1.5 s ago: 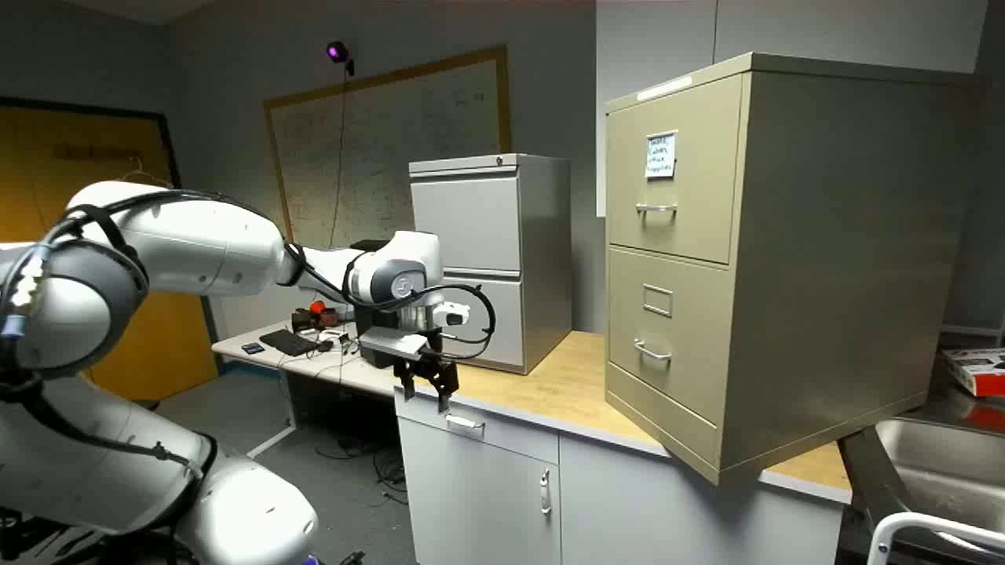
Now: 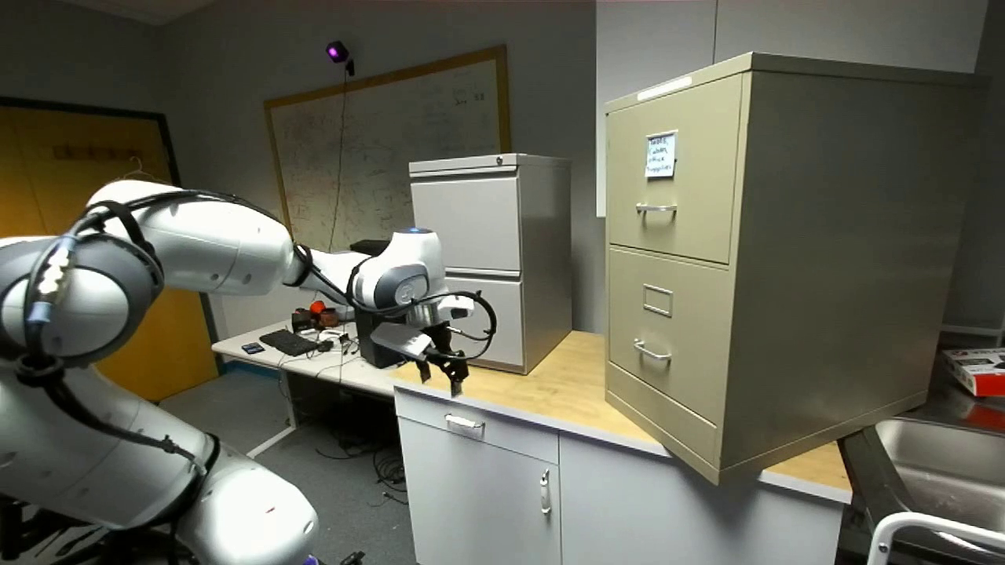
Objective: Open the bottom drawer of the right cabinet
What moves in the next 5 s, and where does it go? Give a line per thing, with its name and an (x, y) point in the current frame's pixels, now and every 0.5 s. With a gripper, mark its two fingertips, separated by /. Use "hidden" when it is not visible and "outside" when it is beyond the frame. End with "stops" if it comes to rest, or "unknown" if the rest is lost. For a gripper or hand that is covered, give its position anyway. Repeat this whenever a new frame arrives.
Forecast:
gripper: (456, 392)/(427, 380) (490, 357)/(467, 341) (541, 344)/(521, 324) (581, 336)/(566, 309) (619, 351)/(609, 319) (650, 365)/(643, 330) (662, 391)/(656, 356) (662, 376)/(657, 358) (660, 367)/(656, 359) (658, 365)/(656, 360) (631, 370)/(630, 368)

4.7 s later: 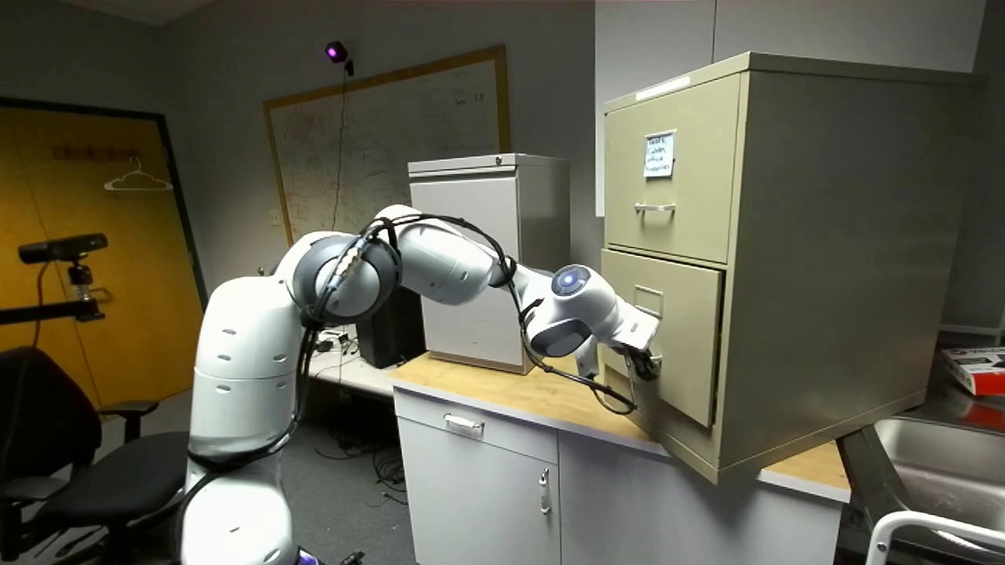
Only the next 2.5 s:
beige metal file drawer: (661, 337) (641, 343) (620, 351) (598, 361) (590, 364) (589, 364)
gripper: (652, 365)/(651, 361) (617, 374)/(617, 371) (567, 388)/(566, 386) (511, 406)/(510, 403) (508, 418)/(501, 402) (512, 426)/(498, 393)

